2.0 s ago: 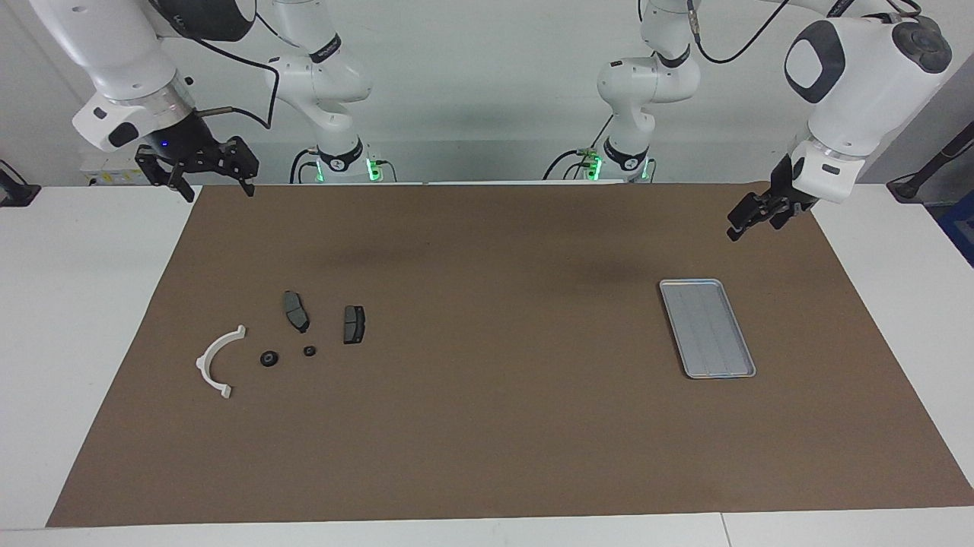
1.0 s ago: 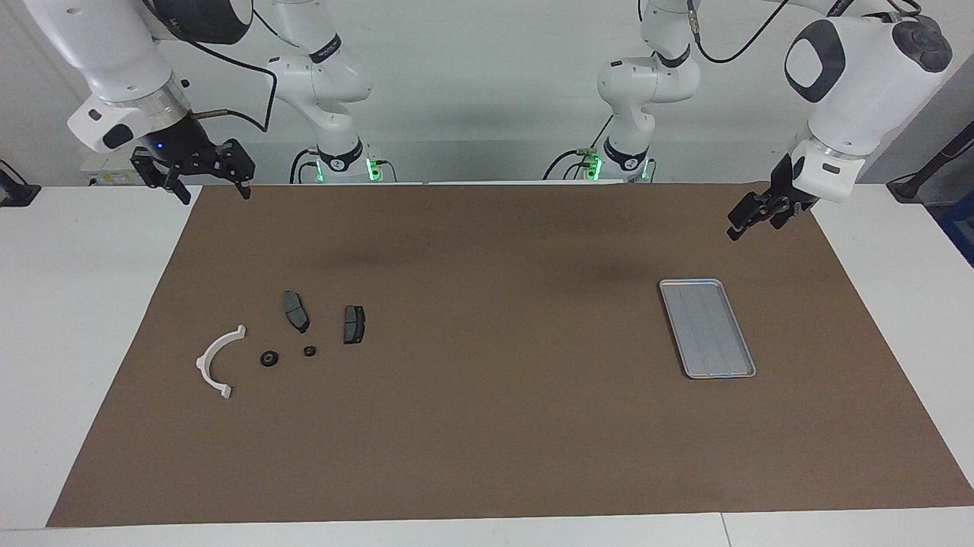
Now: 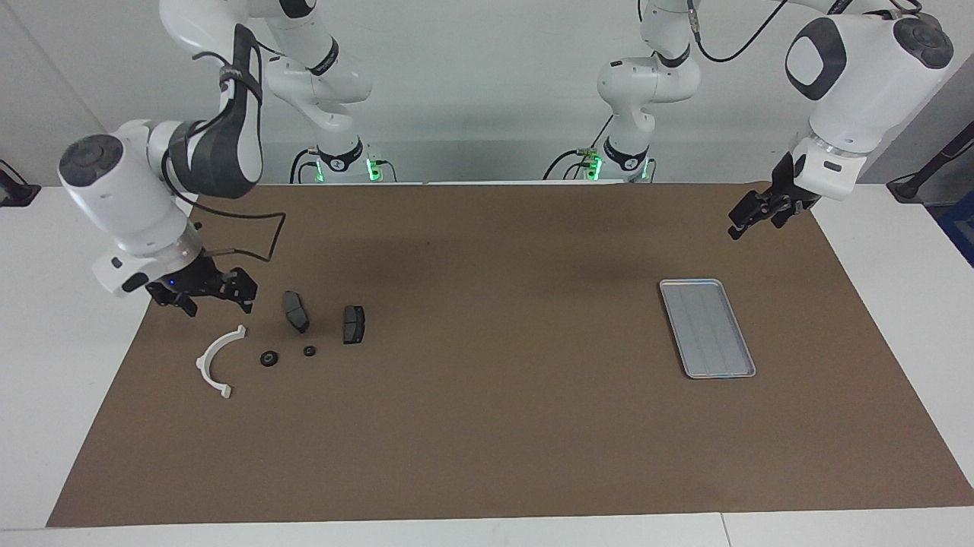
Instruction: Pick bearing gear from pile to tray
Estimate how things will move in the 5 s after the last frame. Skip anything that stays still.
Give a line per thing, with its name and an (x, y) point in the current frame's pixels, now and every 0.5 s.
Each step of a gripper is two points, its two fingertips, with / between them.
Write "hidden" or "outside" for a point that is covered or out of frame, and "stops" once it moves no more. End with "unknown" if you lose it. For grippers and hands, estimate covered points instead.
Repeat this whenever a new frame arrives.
larger black bearing gear: (269, 359) (269, 359) (269, 359) (269, 359) (269, 359) (269, 359) (269, 358) (269, 355) (274, 348) (338, 304) (457, 256)
robot's right gripper: (196, 312)/(247, 309) (225, 348)/(271, 345) (242, 355)/(288, 350) (245, 363)/(290, 358) (250, 361)/(291, 356) (251, 361)/(292, 354) (259, 361)/(287, 356) (264, 360)/(280, 357) (265, 351)/(282, 348) (336, 308)/(355, 305) (457, 257)/(475, 256)

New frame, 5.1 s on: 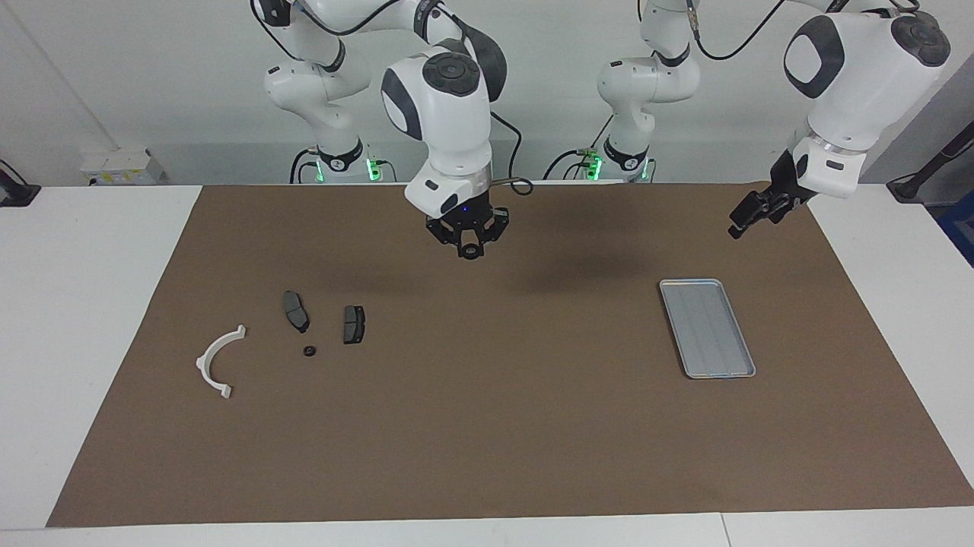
larger black bearing gear: (470, 251) (480, 251) (508, 264) (505, 278) (502, 283) stops
robot's left gripper: (737, 234)/(773, 220) (731, 240)/(765, 223) (711, 246)/(745, 231) (702, 255)/(735, 238) (698, 257)/(730, 241) (683, 263)/(715, 247) (669, 263)/(702, 247) (619, 267)/(649, 249) (531, 271)/(564, 255) (487, 297)/(521, 281) (489, 301)/(519, 286)
robot's right gripper: (462, 254)/(480, 253) (483, 256)/(499, 255) (501, 268)/(516, 267) (499, 281)/(513, 281) (497, 287)/(511, 286) (495, 289)/(509, 288) (484, 288)/(518, 287) (438, 302)/(478, 301) (321, 310)/(367, 305) (268, 316)/(313, 309) (282, 335)/(321, 328)

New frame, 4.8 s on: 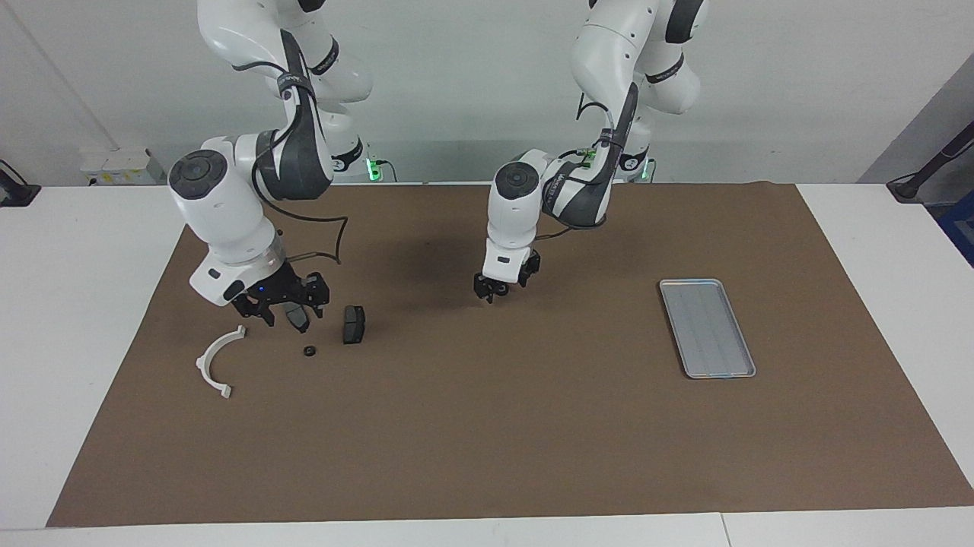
larger black bearing gear: (501, 289) (501, 289) (501, 289) (505, 290) (553, 286) (623, 293) (688, 304) stops
smaller black bearing gear: (309, 351) (309, 351) (309, 351) (309, 351) (309, 351) (309, 351) (309, 351) (309, 351) (329, 330) (433, 286) (506, 265)
robot's left gripper: (489, 302)/(519, 287) (486, 298)/(516, 284) (485, 296)/(507, 285) (493, 296)/(505, 290) (551, 289)/(563, 282) (652, 300)/(665, 295) (696, 307)/(709, 303) (678, 303)/(691, 300) (676, 304)/(688, 300) (671, 305)/(698, 298) (688, 313)/(717, 305)
robot's right gripper: (276, 325)/(319, 318) (279, 343)/(316, 336) (283, 345)/(320, 338) (289, 352)/(324, 345) (295, 352)/(326, 346) (296, 355)/(327, 349) (308, 354)/(319, 352) (309, 354)/(320, 351) (344, 320)/(356, 319) (455, 274)/(466, 273) (504, 267)/(514, 266)

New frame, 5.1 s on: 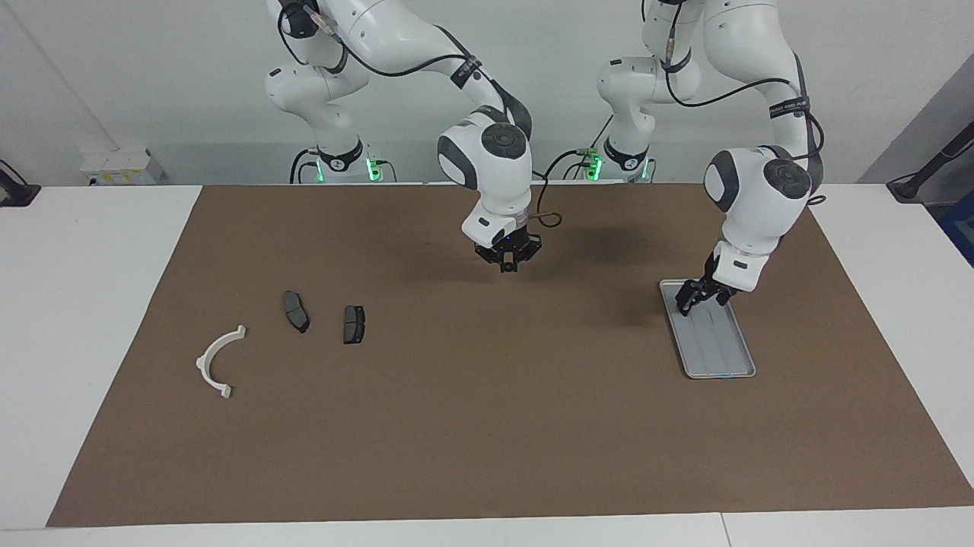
smaller black bearing gear: (508, 267) (511, 283) (508, 287) (508, 287) (508, 287) (508, 287) (508, 287) (508, 287) (508, 287) (510, 288) (567, 289)
robot's left gripper: (686, 314)/(718, 304) (668, 316)/(702, 303) (624, 314)/(657, 299) (608, 311)/(641, 296) (561, 300)/(592, 284) (499, 294)/(531, 277) (489, 293)/(521, 277) (492, 294)/(521, 279) (495, 295)/(518, 283) (502, 292)/(510, 288) (558, 292)/(566, 287)
robot's right gripper: (504, 271)/(514, 270) (507, 285)/(517, 284) (505, 290)/(514, 289) (492, 290)/(522, 289) (437, 276)/(484, 276) (323, 266)/(378, 261) (291, 269)/(345, 261) (293, 262)/(345, 256) (211, 247)/(267, 248) (195, 227)/(251, 231) (191, 219)/(247, 223)

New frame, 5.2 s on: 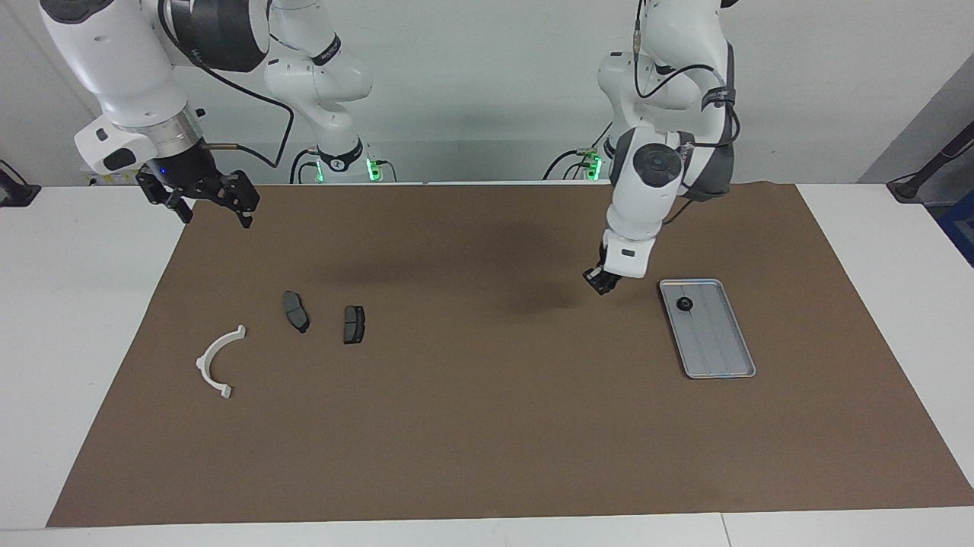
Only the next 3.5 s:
smaller black bearing gear: (604, 289) (683, 307) (706, 327) (711, 335) stops
robot's left gripper: (600, 292)/(608, 288) (692, 312)/(701, 308) (704, 333)/(713, 330) (710, 338)/(719, 334) (705, 342)/(720, 336) (723, 327)/(756, 312) (753, 233)/(790, 219) (746, 206)/(790, 197)

